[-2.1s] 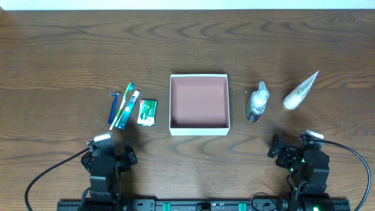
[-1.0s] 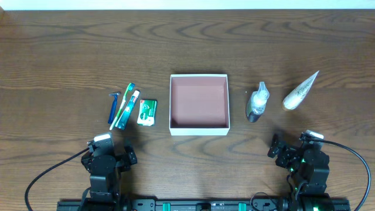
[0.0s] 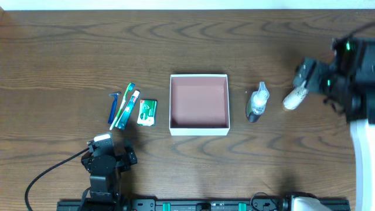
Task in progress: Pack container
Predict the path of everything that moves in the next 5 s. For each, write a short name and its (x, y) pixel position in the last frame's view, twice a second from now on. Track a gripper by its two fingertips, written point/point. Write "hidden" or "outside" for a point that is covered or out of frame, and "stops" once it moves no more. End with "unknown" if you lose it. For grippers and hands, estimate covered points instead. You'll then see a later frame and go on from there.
white box with pink interior: (199, 104) (199, 104) (199, 104) (199, 104) (200, 104) (201, 97) stops
white lotion tube: (299, 93) (299, 93) (303, 89) (311, 40) (242, 70) (209, 76) (213, 74) (218, 72) stops
robot's right gripper: (298, 68)/(331, 79) (306, 77)/(325, 86) (317, 81)/(317, 81) (319, 35)/(319, 35) (221, 56)/(221, 56) (212, 63)/(212, 63) (218, 60)/(218, 60) (216, 56)/(226, 54) (252, 63)/(278, 60) (248, 88)/(274, 88) (251, 99)/(268, 99)

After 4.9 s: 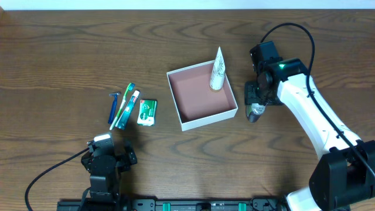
clear pump bottle: (257, 103) (261, 97) (252, 94) (224, 94) stops
robot's left gripper: (96, 145)/(126, 139) (96, 145)/(126, 139) (96, 145)/(126, 139) (96, 145)/(126, 139) (96, 145)/(126, 139) (96, 145)/(126, 139) (96, 144)/(126, 137) (91, 133)/(123, 125) (86, 95)/(116, 86) (94, 105)/(118, 101) (98, 105)/(117, 103)
robot's right gripper: (250, 99)/(269, 99) (254, 98)/(266, 99) (260, 85)/(273, 84) (223, 85)/(234, 82) (219, 88)/(229, 85) (224, 79)/(250, 73) (315, 63)/(344, 81) (314, 65)/(342, 83) stops

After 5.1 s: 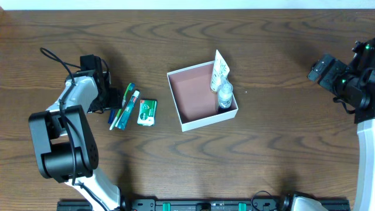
blue razor: (113, 107) (111, 107) (113, 108) (141, 89) (178, 88) (189, 98) stops
robot's left gripper: (99, 104)/(117, 102) (105, 99)/(112, 99) (112, 101)/(114, 101) (128, 70)/(130, 70) (190, 79)/(191, 79) (186, 90)/(192, 89) (172, 81)/(184, 79) (106, 89)/(128, 85) (106, 100)/(125, 98) (116, 102)/(120, 102) (120, 100)/(121, 100)

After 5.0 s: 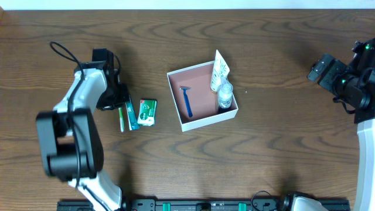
green toothbrush: (120, 107) (166, 91) (194, 91) (196, 96) (203, 98) stops
teal toothpaste tube: (131, 111) (130, 111) (130, 111) (130, 111) hidden (130, 111) (130, 112) (133, 107) (164, 95) (190, 96) (193, 103)
robot's left gripper: (120, 102)/(121, 102) (176, 76)/(177, 76) (197, 87)/(197, 87) (195, 89)/(200, 88) (152, 82)/(170, 78) (116, 95)/(134, 89) (123, 100)/(134, 98) (126, 102)/(129, 101) (176, 71)/(179, 71) (189, 86)/(191, 85) (185, 88)/(195, 85)

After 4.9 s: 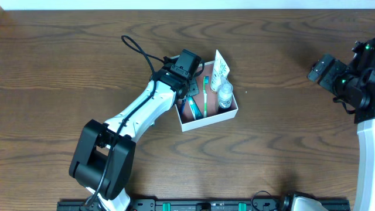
green soap packet: (147, 113) (147, 113) (147, 113) (147, 113) (148, 105) (159, 94) (184, 96) stops
robot's left gripper: (185, 88)/(194, 85) (150, 79)/(170, 75) (127, 98)/(153, 98) (138, 108)/(161, 109) (144, 113)/(156, 113) (165, 78)/(180, 78) (186, 93)/(198, 91) (183, 93)/(201, 90) (166, 80)/(189, 76) (76, 85)/(110, 70) (65, 88)/(98, 72)

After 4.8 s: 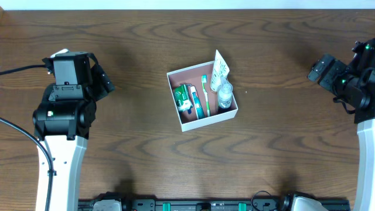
robot's left gripper: (65, 88)/(98, 72) (65, 88)/(98, 72) (64, 113)/(97, 95) (83, 152)/(111, 137) (91, 159)/(118, 145) (90, 156)/(117, 142) stops
robot's right gripper: (314, 65)/(342, 83) (314, 65)/(342, 83) (314, 65)/(342, 83) (314, 65)/(342, 83) (314, 65)/(342, 83) (314, 65)/(342, 83) (314, 65)/(342, 83) (313, 66)/(341, 85) (276, 111)/(307, 113) (268, 131)/(296, 132) (269, 131)/(297, 131)

